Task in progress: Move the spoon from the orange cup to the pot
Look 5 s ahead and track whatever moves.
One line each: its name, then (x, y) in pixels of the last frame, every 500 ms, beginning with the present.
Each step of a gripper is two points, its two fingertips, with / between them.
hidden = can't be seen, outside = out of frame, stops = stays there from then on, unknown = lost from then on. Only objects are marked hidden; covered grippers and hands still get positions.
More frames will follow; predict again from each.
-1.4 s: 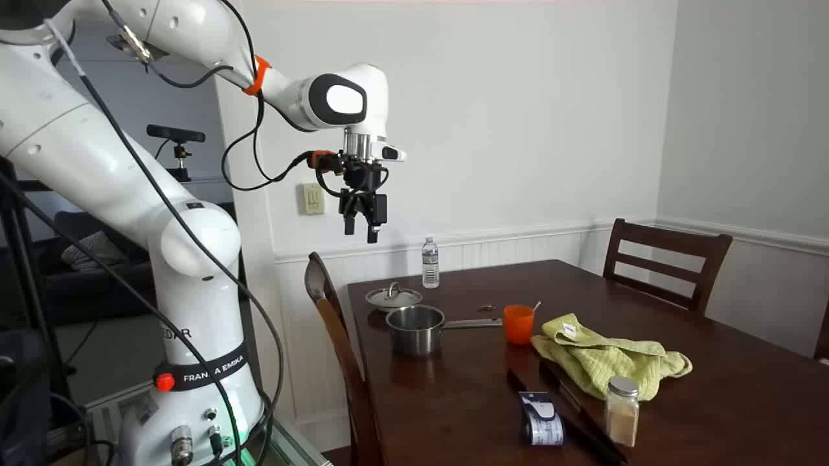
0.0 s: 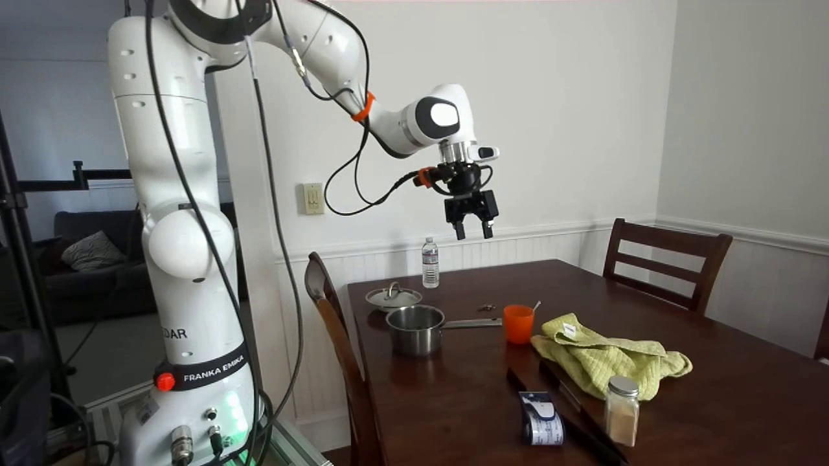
gripper: (488, 237)/(464, 239) (500, 241)/(476, 242) (528, 252)/(495, 244) (528, 264)/(494, 254) (534, 278)/(502, 263) (549, 293)/(518, 274) (542, 296)/(511, 277) (540, 308)/(509, 290) (544, 309)/(513, 292) (549, 313)/(520, 301) (539, 311)/(525, 306)

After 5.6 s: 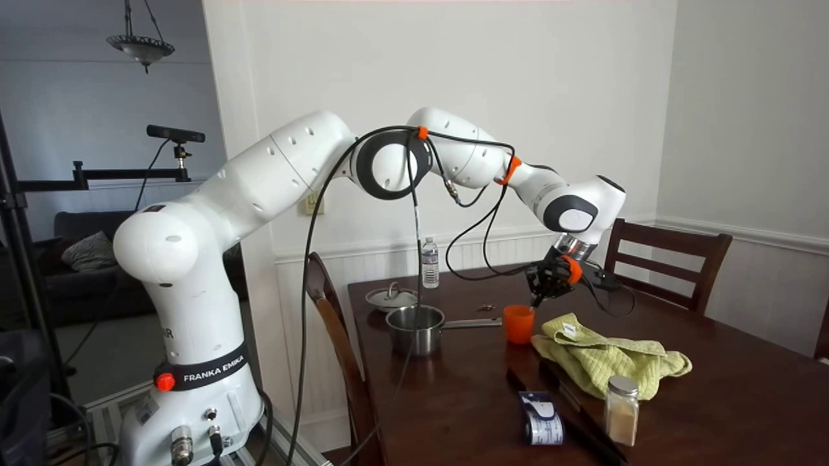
metal spoon: (525, 322) (501, 297) (477, 272) (434, 280) (404, 298) (403, 296) (433, 299) (430, 315) (423, 322) stops
gripper: (535, 307)/(533, 307) (529, 280)/(528, 279) (500, 241)/(499, 241) (450, 260)/(449, 259) (406, 293)/(406, 292) (421, 279)/(420, 279) (450, 281)/(449, 281) (446, 297)/(445, 297) (436, 305)/(435, 305) (428, 307)/(427, 306) (428, 308)/(424, 305)

